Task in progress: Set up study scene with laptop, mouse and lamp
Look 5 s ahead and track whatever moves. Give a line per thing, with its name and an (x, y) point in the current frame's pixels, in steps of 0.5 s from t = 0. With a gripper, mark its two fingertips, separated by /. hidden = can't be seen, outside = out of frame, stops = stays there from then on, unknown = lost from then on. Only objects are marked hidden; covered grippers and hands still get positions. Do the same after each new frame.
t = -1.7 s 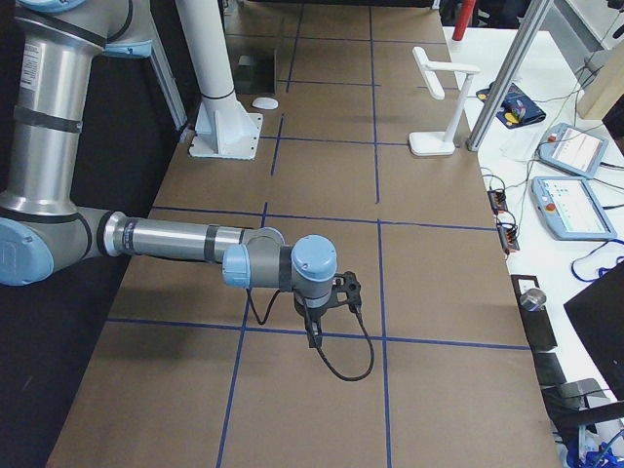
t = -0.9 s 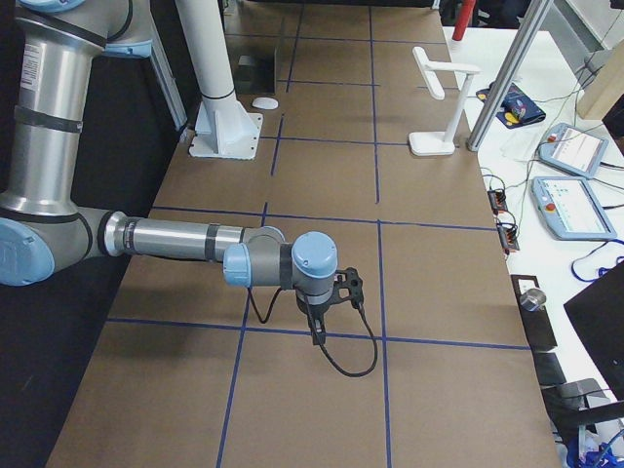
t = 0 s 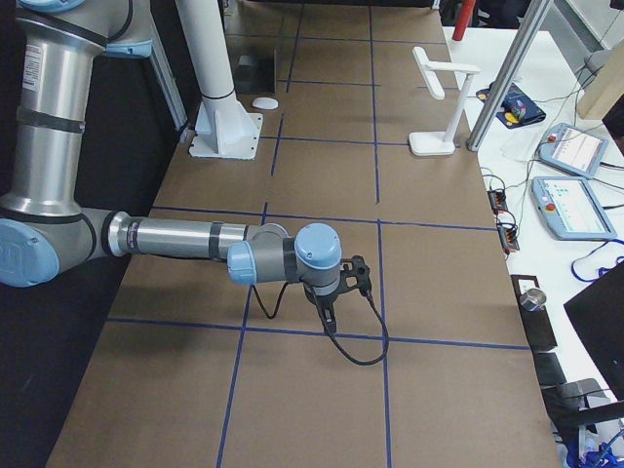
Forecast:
grey open laptop: (265, 65) (265, 65) (265, 65) (265, 65) (265, 65) (265, 65) (266, 66) (273, 67) (288, 70) (313, 74) (338, 78)
robot's left gripper: outside/(353, 0) (356, 11)/(344, 15) (333, 21)/(316, 23) (308, 28)/(289, 25) (297, 33)/(278, 28) (290, 40)/(273, 34) (283, 42)/(278, 40) (287, 41)/(286, 40) (307, 34)/(305, 34) (329, 36)/(328, 36) (358, 42)/(357, 42)

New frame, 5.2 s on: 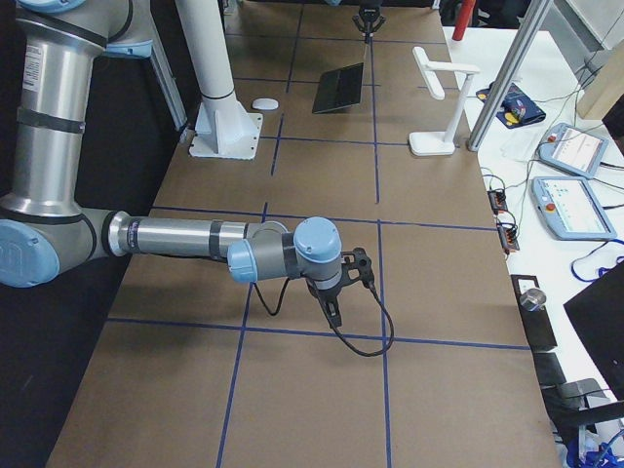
grey open laptop: (347, 80) (355, 92) (362, 104) (370, 116) stops
robot's left gripper: (368, 45)/(366, 45) (387, 60)/(385, 60) (393, 79)/(392, 79) (393, 83)/(392, 83) (398, 84)/(390, 85) (403, 69)/(384, 72) (391, 51)/(369, 55) (370, 37)/(352, 42) (354, 26)/(342, 34) (345, 6)/(338, 15) outside/(333, 5)
robot's right gripper: (324, 288)/(334, 320) (324, 289)/(333, 321) (324, 289)/(333, 321) (324, 289)/(333, 321) (324, 289)/(333, 322) (324, 289)/(333, 322) (324, 289)/(333, 321) (325, 286)/(333, 319) (325, 268)/(329, 301) (308, 234)/(308, 264) (284, 224)/(280, 252)

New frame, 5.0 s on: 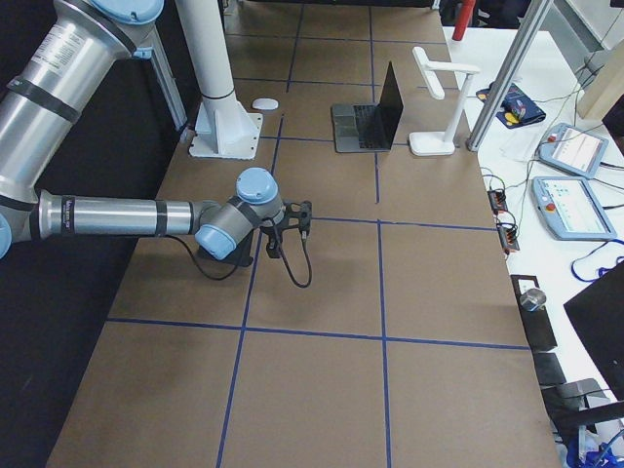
black mouse pad: (225, 248) (225, 248) (225, 248) (224, 248) (225, 247) (232, 241) (240, 234) (259, 222) (294, 202) (330, 182) (351, 177)
robot's right gripper: (283, 224)/(280, 252) (267, 226)/(262, 253) (256, 237)/(251, 263) (244, 248)/(240, 274) (240, 253)/(238, 271) (240, 255)/(240, 257) (254, 243)/(254, 244) (280, 228)/(280, 229) (314, 208)/(314, 208) (345, 186)/(345, 186) (371, 182)/(371, 183)

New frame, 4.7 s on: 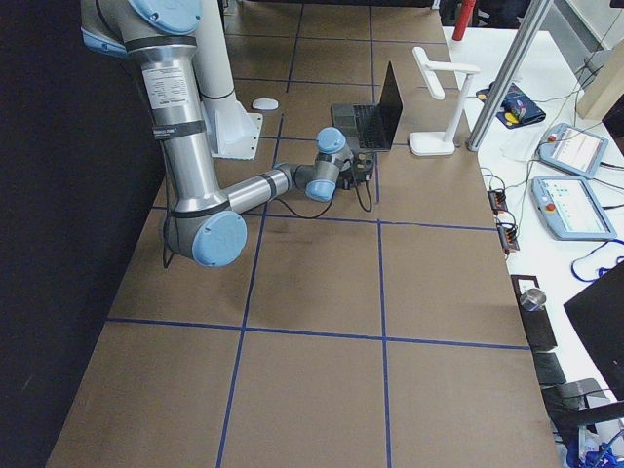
black mouse pad: (341, 175) (356, 177) (367, 179) stops
robot's left gripper: outside/(332, 3) outside/(332, 3) outside/(332, 2) outside/(334, 1) (341, 11)/(332, 19) (332, 37)/(325, 46) (318, 60)/(314, 70) (293, 80)/(291, 91) (274, 91)/(272, 103) (262, 95)/(259, 107) (266, 95)/(262, 106)
robot's right gripper: (355, 182)/(355, 183) (375, 183)/(375, 184) (377, 186)/(377, 188) (383, 187)/(381, 207) (382, 215)/(388, 238) (367, 256)/(379, 282) (331, 280)/(341, 313) (319, 288)/(326, 323) stops

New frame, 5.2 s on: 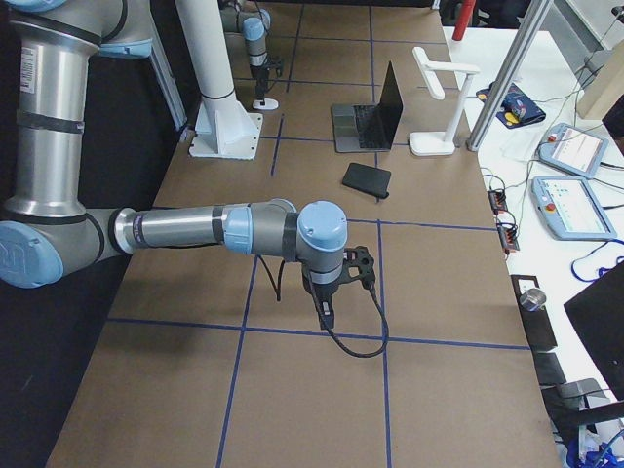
white computer mouse: (265, 103) (265, 103) (265, 103) (266, 103) (269, 101) (282, 97) (296, 96) (314, 110) (328, 128) (341, 148) (354, 168)
robot's left gripper: (267, 95)/(264, 107) (267, 96)/(264, 109) (267, 98)/(264, 110) (266, 101)/(264, 110) (269, 98)/(267, 106) (279, 94)/(278, 102) (297, 94)/(295, 102) (315, 107)/(314, 116) (328, 124)/(327, 134) (345, 149)/(344, 159) (354, 164)/(354, 174)
robot's right gripper: (318, 288)/(325, 323) (318, 288)/(325, 323) (318, 288)/(325, 323) (319, 288)/(325, 323) (318, 289)/(325, 324) (317, 291)/(323, 326) (312, 301)/(317, 336) (318, 298)/(321, 333) (339, 295)/(342, 328) (344, 292)/(348, 326) (344, 292)/(348, 325)

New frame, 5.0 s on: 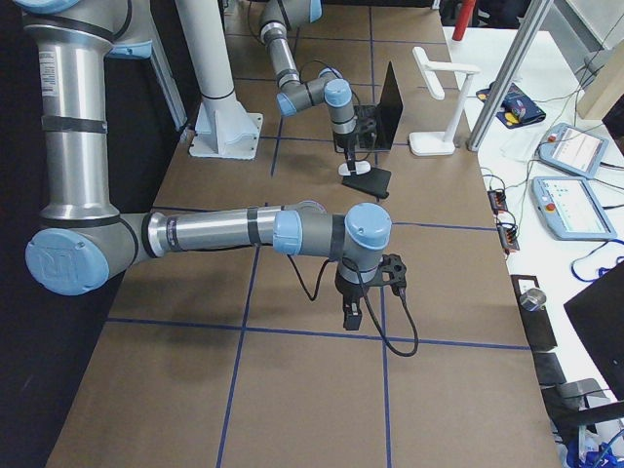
robot's left gripper: (354, 164)/(355, 175) (355, 170)/(357, 181) (354, 169)/(357, 182) (353, 165)/(355, 181) (354, 150)/(354, 165) (349, 120)/(346, 134) (353, 87)/(347, 100) (365, 50)/(356, 60) (366, 21)/(358, 31) (356, 0)/(350, 10) outside
robot's right gripper: (344, 292)/(348, 325) (343, 290)/(348, 324) (344, 288)/(348, 322) (345, 288)/(350, 321) (345, 288)/(350, 321) (345, 288)/(350, 322) (344, 289)/(349, 322) (336, 298)/(340, 331) (330, 302)/(334, 336) stops

